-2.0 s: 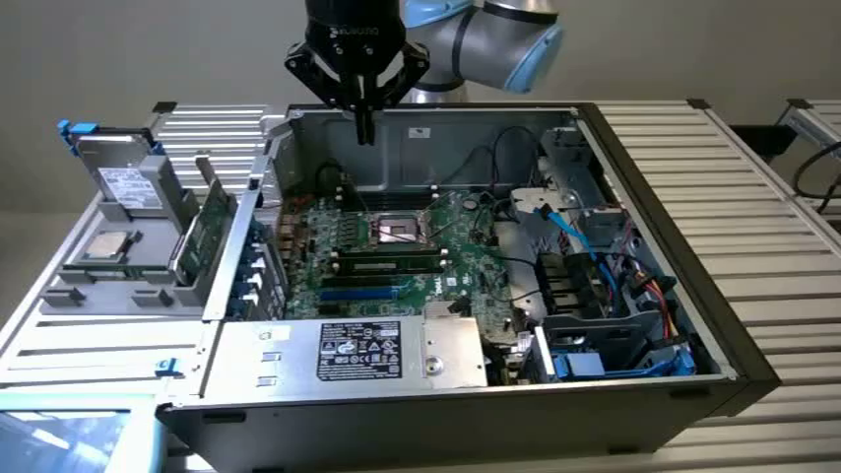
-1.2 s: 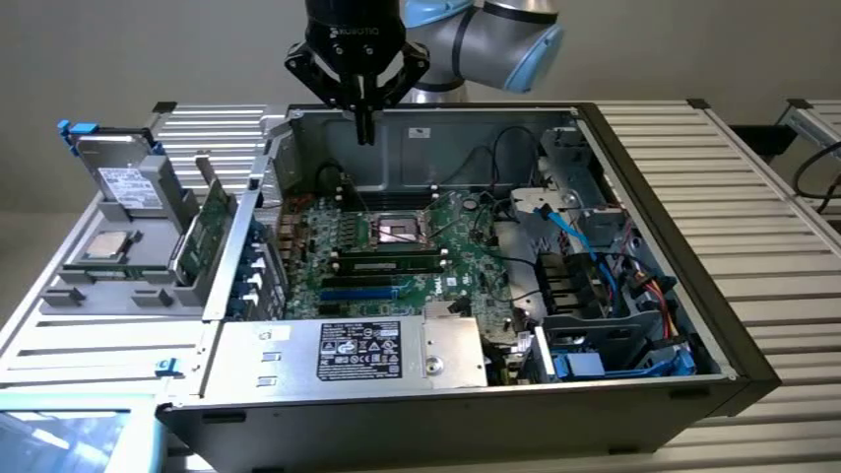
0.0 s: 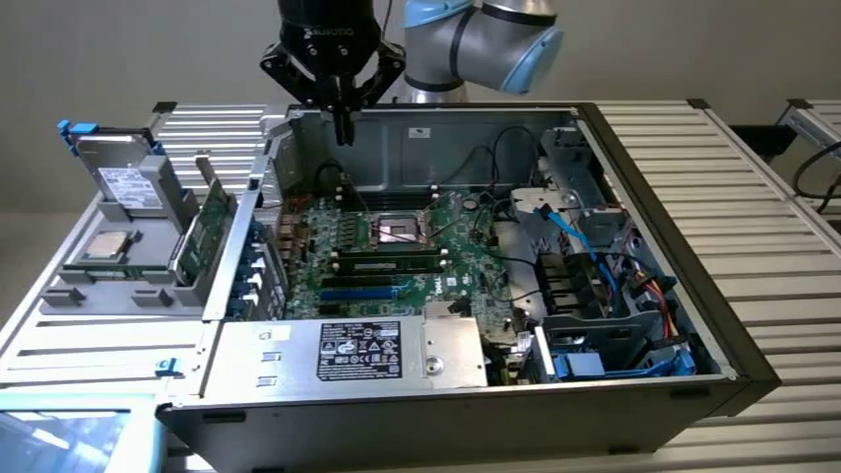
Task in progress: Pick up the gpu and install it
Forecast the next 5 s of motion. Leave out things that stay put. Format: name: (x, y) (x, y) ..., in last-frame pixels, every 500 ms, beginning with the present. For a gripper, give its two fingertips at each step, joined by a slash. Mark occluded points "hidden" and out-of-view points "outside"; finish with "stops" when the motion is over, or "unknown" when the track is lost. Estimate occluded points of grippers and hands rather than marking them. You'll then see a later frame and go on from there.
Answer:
gripper: (348, 138)/(346, 138) (326, 139)/(325, 140) (304, 141)/(302, 141) (282, 141)/(280, 141) (260, 142)/(258, 142) (238, 143)/(236, 143) (215, 144)/(214, 144) (193, 145)/(192, 145) (171, 146)/(169, 146) (149, 148)/(148, 148) (133, 148)/(131, 148)

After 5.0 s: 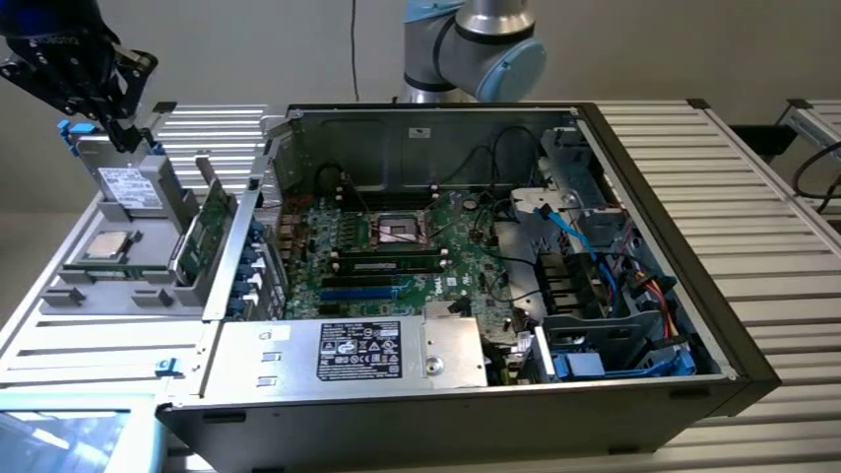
gripper: (133, 148)/(131, 148) (133, 147)/(131, 147) (133, 147)/(131, 147) (133, 147)/(131, 147) (141, 147)/(123, 148) (151, 147)/(112, 147) (153, 154)/(116, 154) (159, 161)/(121, 161) (168, 166)/(131, 166) (169, 172)/(133, 173) (171, 178)/(136, 179)

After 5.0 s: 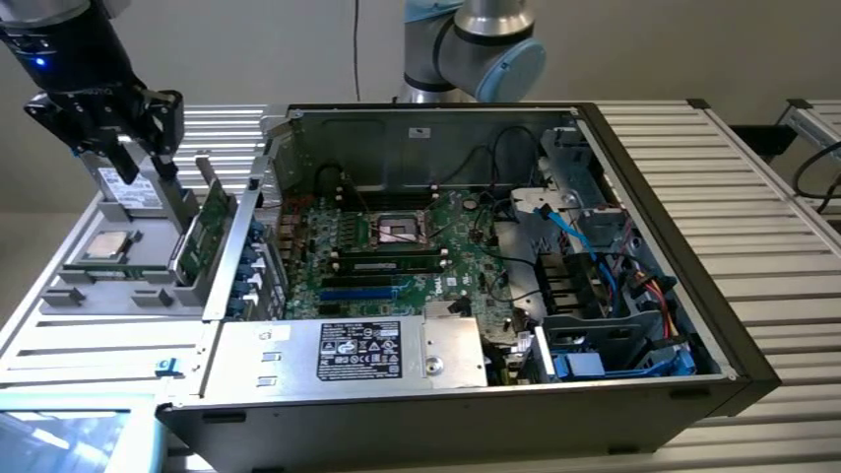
gripper: (171, 178)/(136, 179) (175, 184)/(140, 185) (178, 190)/(143, 190) (181, 194)/(147, 195) (181, 195)/(147, 196) (185, 201)/(151, 201) (190, 205)/(157, 206) (197, 209)/(164, 210) (200, 213)/(168, 214) (199, 219)/(167, 220) (201, 225)/(169, 226)

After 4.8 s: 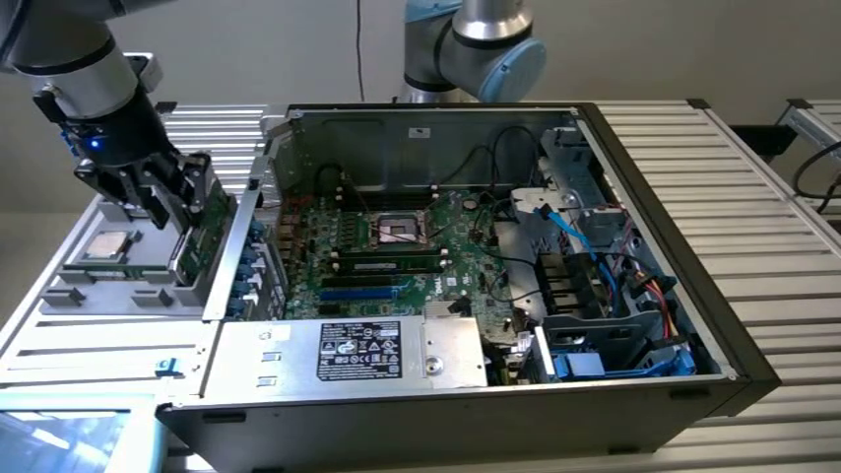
gripper: (199, 223)/(167, 224) (202, 228)/(170, 229) (206, 230)/(175, 231) (209, 231)/(179, 232) (213, 233)/(183, 234) (215, 237)/(185, 237) (216, 239)/(186, 240) (216, 240)/(187, 241) (211, 242)/(194, 242) stops

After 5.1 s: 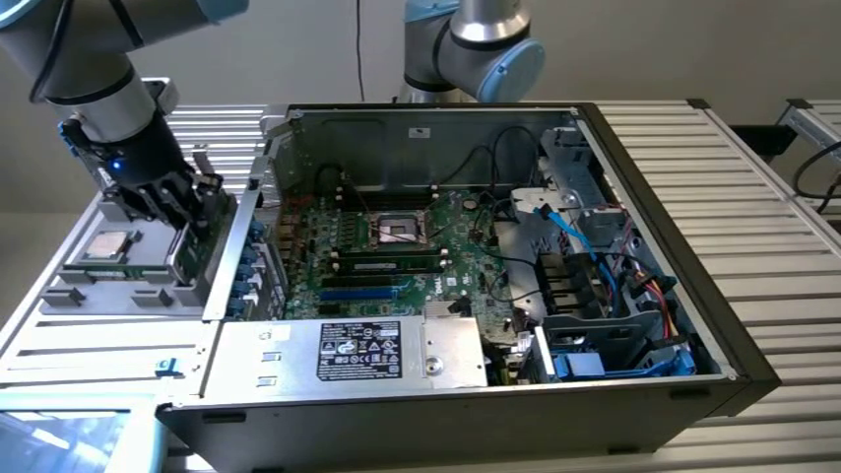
green graphics card: (197, 229) (189, 218) (183, 206) (176, 194) (168, 180) (164, 165) (160, 150) (171, 135) (182, 120) (195, 106) (215, 105)
gripper: (207, 237)/(193, 237) (200, 225)/(186, 225) (194, 212)/(179, 212) (187, 198)/(172, 199) (180, 184)/(164, 184) (174, 168)/(158, 168) (173, 151)/(156, 152) (181, 134)/(164, 134) (194, 116)/(175, 116) (206, 104)/(188, 105) (228, 102)/(209, 102)

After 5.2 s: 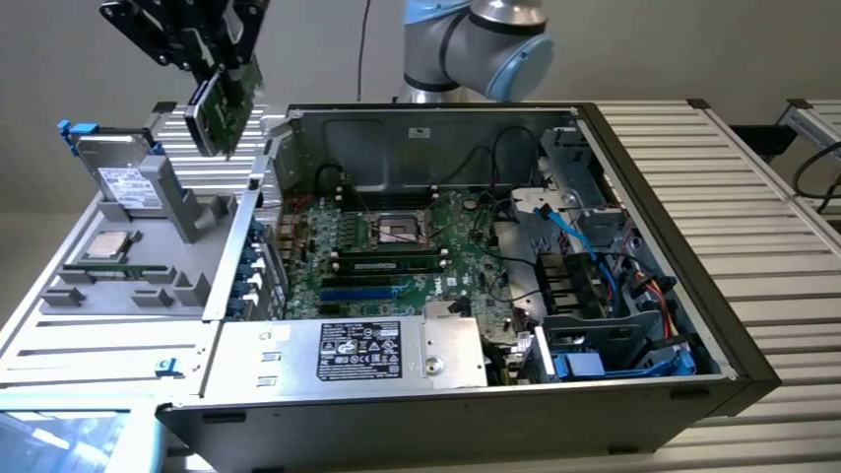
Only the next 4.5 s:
green graphics card: (223, 105) (244, 106) (265, 107) (287, 110) (310, 113) (332, 115) (351, 115) (370, 114) (389, 114) (403, 113)
gripper: (236, 102)/(217, 102) (256, 101)/(237, 101) (278, 103)/(259, 103) (300, 105)/(281, 105) (322, 108)/(304, 107) (345, 109)/(326, 108) (363, 110)/(345, 109) (373, 113)/(354, 113) (394, 114)/(376, 114) (416, 116)/(398, 116)

